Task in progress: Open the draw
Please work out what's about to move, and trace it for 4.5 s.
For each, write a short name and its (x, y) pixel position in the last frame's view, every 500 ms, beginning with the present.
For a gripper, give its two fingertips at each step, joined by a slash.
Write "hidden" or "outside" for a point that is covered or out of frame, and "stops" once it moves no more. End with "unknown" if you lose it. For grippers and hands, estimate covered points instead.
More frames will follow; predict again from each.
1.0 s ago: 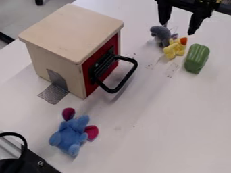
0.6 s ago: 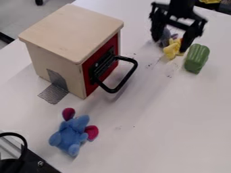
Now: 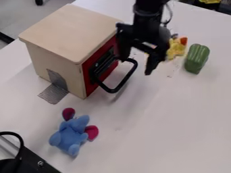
wooden drawer with red front and black handle: (82, 56) (82, 56) (82, 56) (83, 57) (88, 59) (99, 65) (114, 72) (124, 76) (126, 77) (126, 77)
black robot gripper: (122, 62)/(147, 75) (108, 74)/(129, 88) (112, 80)/(123, 87) (120, 88)/(125, 91) (127, 93)/(132, 96) (140, 100)/(146, 103) (158, 110)/(164, 114) (169, 111)/(178, 118) (159, 94)/(181, 105) (148, 78)/(182, 93)

